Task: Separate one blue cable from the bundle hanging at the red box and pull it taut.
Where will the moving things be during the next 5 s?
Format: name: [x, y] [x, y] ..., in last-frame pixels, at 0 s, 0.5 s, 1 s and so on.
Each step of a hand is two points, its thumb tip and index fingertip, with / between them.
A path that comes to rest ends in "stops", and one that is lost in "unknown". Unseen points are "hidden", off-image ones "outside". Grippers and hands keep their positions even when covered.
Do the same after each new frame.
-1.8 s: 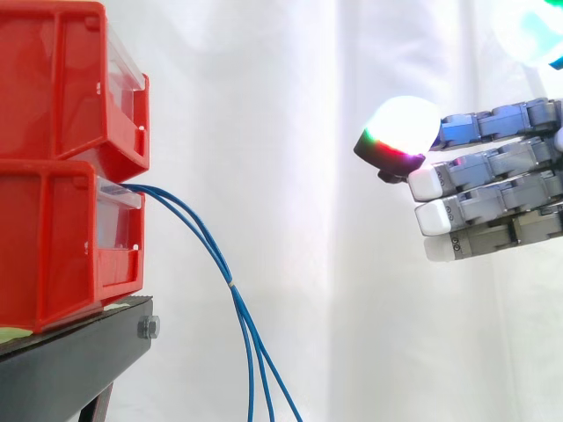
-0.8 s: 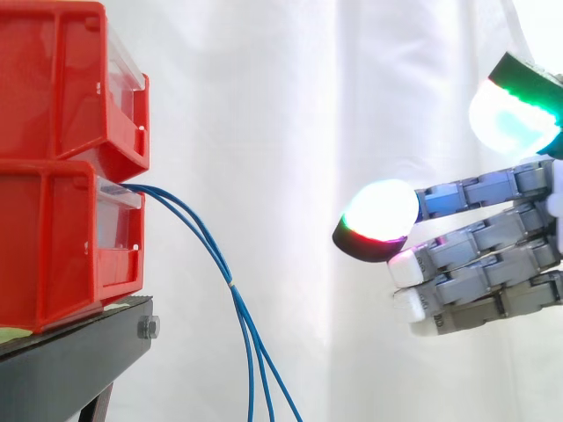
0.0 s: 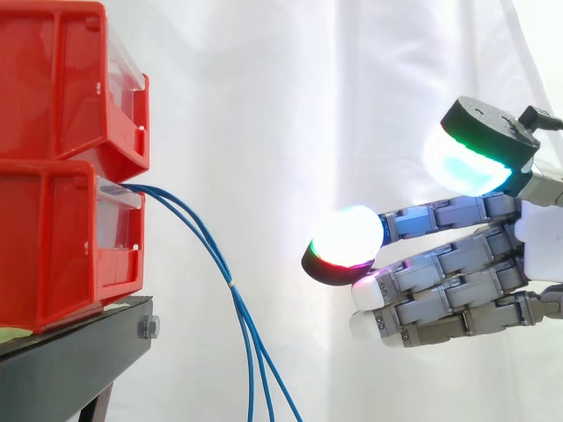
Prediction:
blue cable: [233, 283] [233, 283] [233, 283] [233, 283] [233, 283] [233, 283] [236, 282] [243, 280] [247, 280] [237, 283] [245, 280]
blue cable: [229, 277] [229, 277] [229, 277] [229, 277] [229, 277] [229, 277] [232, 275] [237, 272] [241, 271] [231, 276] [239, 274]
blue cable with yellow tie: [223, 272] [223, 272] [223, 272] [223, 272] [223, 272] [223, 272] [226, 270] [232, 268] [237, 267] [225, 271] [233, 268]
five-fingered robot hand: [439, 162]/[332, 236] [411, 195]/[306, 266] [380, 227]/[277, 296] [341, 253]/[234, 323] [302, 280]/[191, 351] [287, 274]/[174, 360] [293, 247]/[176, 339] [300, 222]/[186, 308] [301, 229]/[194, 306] [296, 261]/[191, 341] [300, 269]/[207, 329]

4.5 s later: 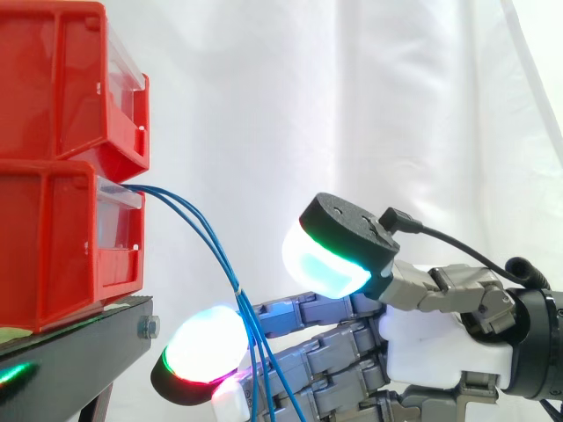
blue cable: [237, 283] [245, 280] [252, 277] [262, 269] [277, 258] [306, 244] [335, 230] [353, 219] [335, 223] [348, 210] [360, 193]
blue cable: [231, 276] [239, 274] [247, 272] [257, 263] [271, 251] [295, 235] [318, 219] [332, 208] [316, 218] [330, 204] [346, 186]
blue cable with yellow tie: [225, 271] [233, 268] [241, 265] [249, 256] [263, 244] [289, 234] [315, 225] [329, 214] [302, 205] [325, 200] [346, 192]
five-fingered robot hand: [296, 261]/[191, 341] [300, 269]/[207, 329] [303, 276]/[223, 317] [300, 268]/[230, 304] [297, 254]/[243, 282] [305, 220]/[252, 251] [312, 187]/[260, 221] [318, 166]/[268, 199] [318, 197]/[270, 209] [320, 173]/[280, 194] [320, 141]/[290, 178]

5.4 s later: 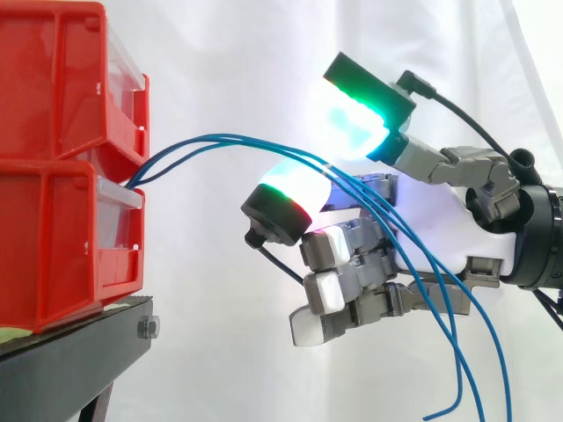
blue cable: [370, 191] [358, 195] [360, 193] [362, 191] [362, 191] [356, 199] [357, 194] [355, 196] [358, 195] [373, 195] [389, 197]
blue cable: [359, 189] [347, 193] [351, 193] [355, 193] [355, 193] [337, 194] [322, 216] [323, 218] [325, 215] [309, 229] [278, 250]
blue cable with yellow tie: [349, 193] [342, 192] [341, 191] [340, 191] [339, 192] [327, 197] [268, 250] [233, 277] stops
five-fingered robot hand: [321, 127]/[291, 177] [315, 145]/[288, 180] [311, 143]/[289, 181] [306, 142]/[291, 181] [310, 143]/[293, 182] [331, 170]/[296, 184] [344, 155]/[300, 177] [333, 138]/[300, 179] [311, 141]/[305, 177] [314, 142]/[305, 178] [314, 146]/[304, 182]

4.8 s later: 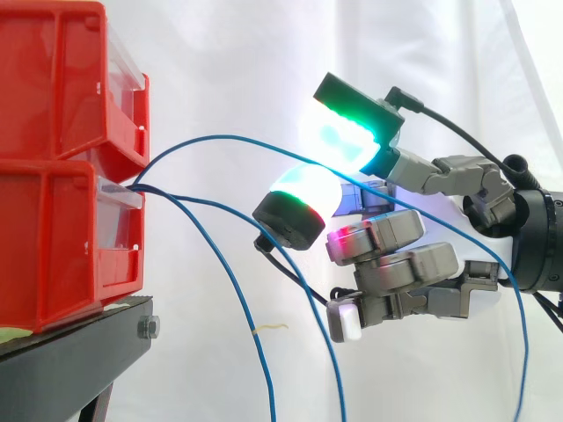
blue cable: [391, 198] [387, 196] [369, 197] [361, 193] [352, 186] [343, 179] [341, 175] [343, 176] [345, 207] [345, 217] [345, 217]
blue cable: [281, 249] [274, 251] [272, 251] stops
five-fingered robot hand: [315, 145]/[304, 181] [313, 147]/[304, 183] [315, 144]/[304, 178] [316, 143]/[304, 177] [316, 144]/[304, 178] [315, 146]/[305, 180] [315, 142]/[304, 175] [313, 141]/[304, 174] [317, 175]/[312, 212] [320, 188]/[316, 225] [320, 189]/[317, 226]

